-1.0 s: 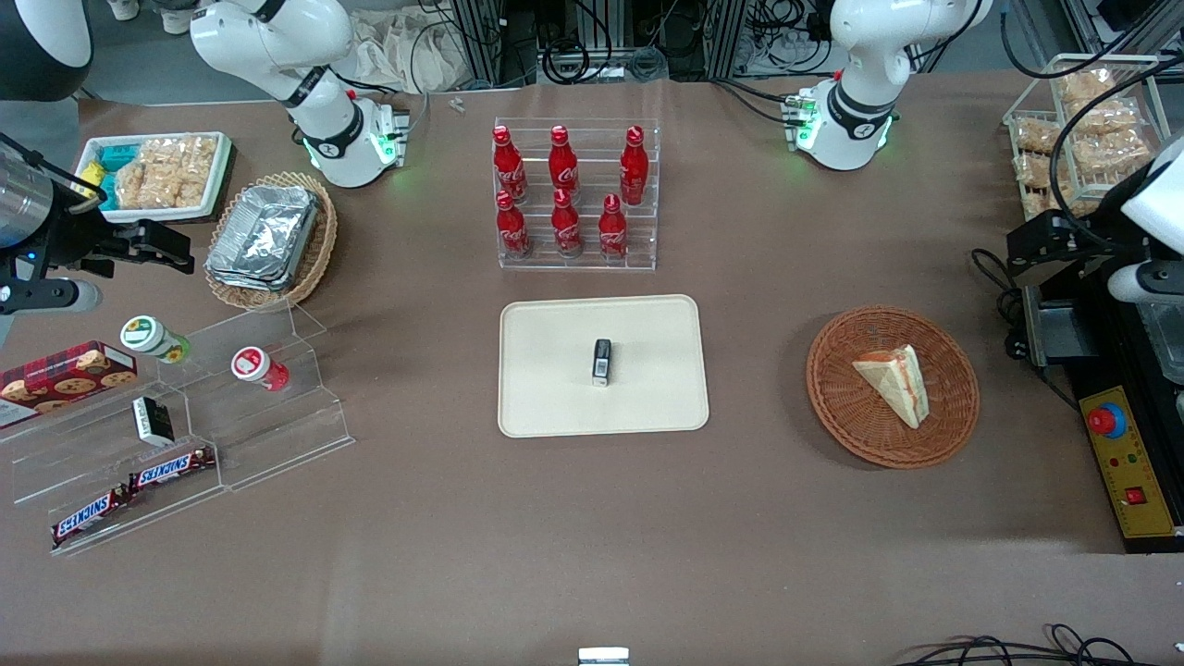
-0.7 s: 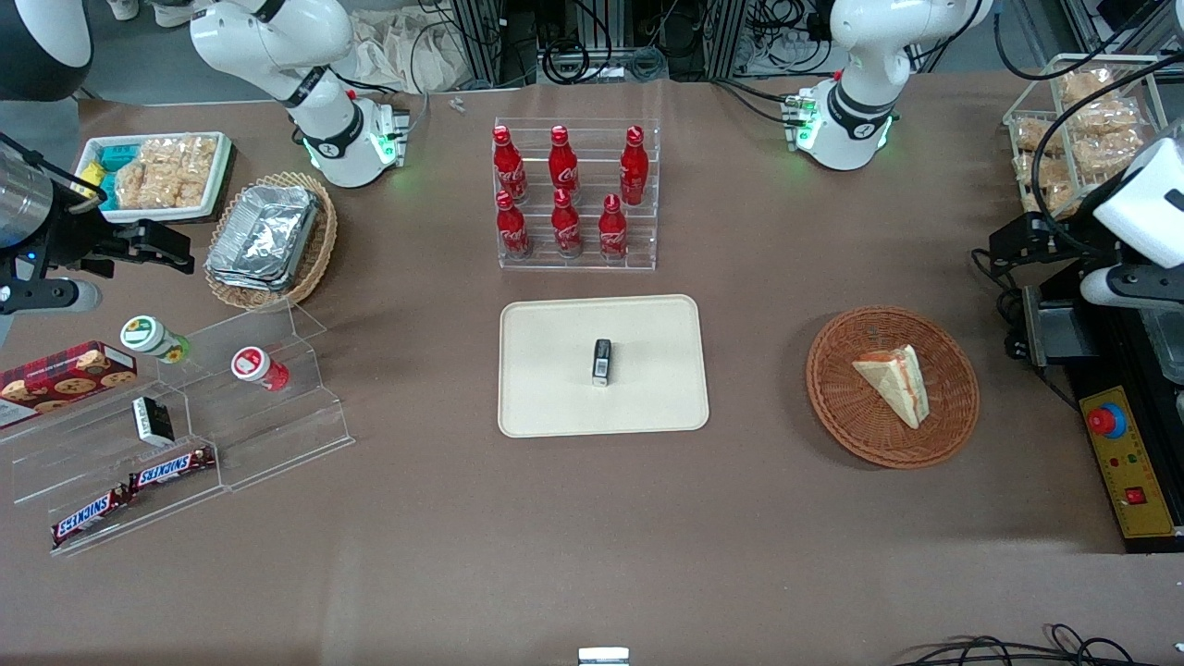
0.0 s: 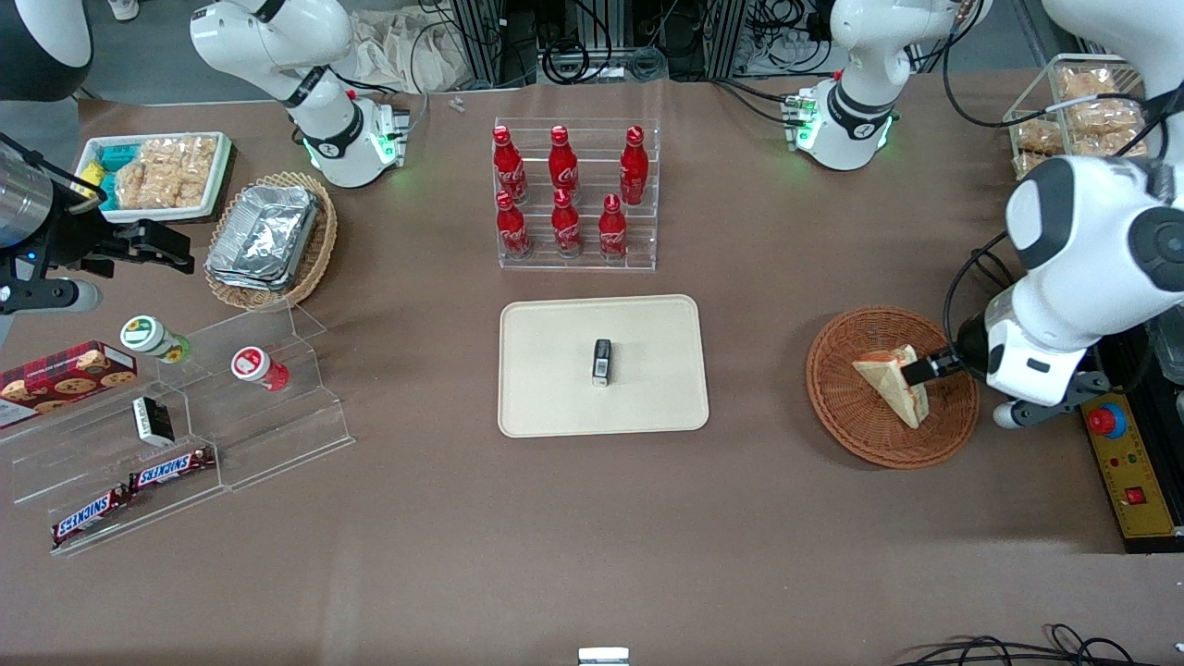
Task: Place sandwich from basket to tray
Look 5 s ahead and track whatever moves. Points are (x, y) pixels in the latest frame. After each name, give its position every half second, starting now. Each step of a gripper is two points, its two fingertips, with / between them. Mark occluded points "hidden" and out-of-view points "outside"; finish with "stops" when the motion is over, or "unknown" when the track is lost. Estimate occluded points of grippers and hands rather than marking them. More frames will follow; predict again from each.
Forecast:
gripper: (911, 388)/(963, 365) (893, 409)/(933, 378) (893, 410)/(930, 378) (884, 411)/(914, 379) (892, 403)/(900, 395) (893, 406)/(911, 388) (885, 399)/(919, 362) (898, 389)/(934, 353) (895, 394)/(930, 357) (896, 399)/(911, 380) (931, 376)/(940, 367)

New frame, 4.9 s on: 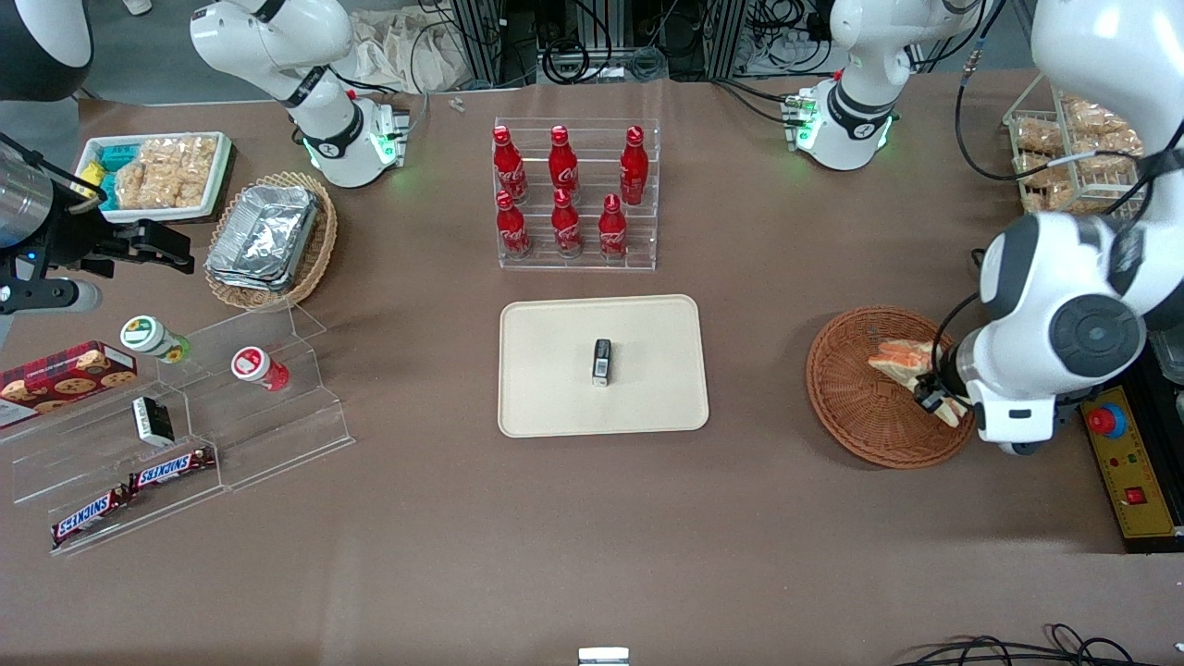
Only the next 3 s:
wrapped triangular sandwich: (918, 376) hidden hidden hidden hidden (670, 383) (670, 383)
gripper: (931, 387)/(941, 376) (818, 347)/(829, 341) (673, 377)/(684, 376) (660, 380)/(675, 380) (663, 385)/(714, 381) (795, 358)/(862, 341) (926, 341)/(998, 332)

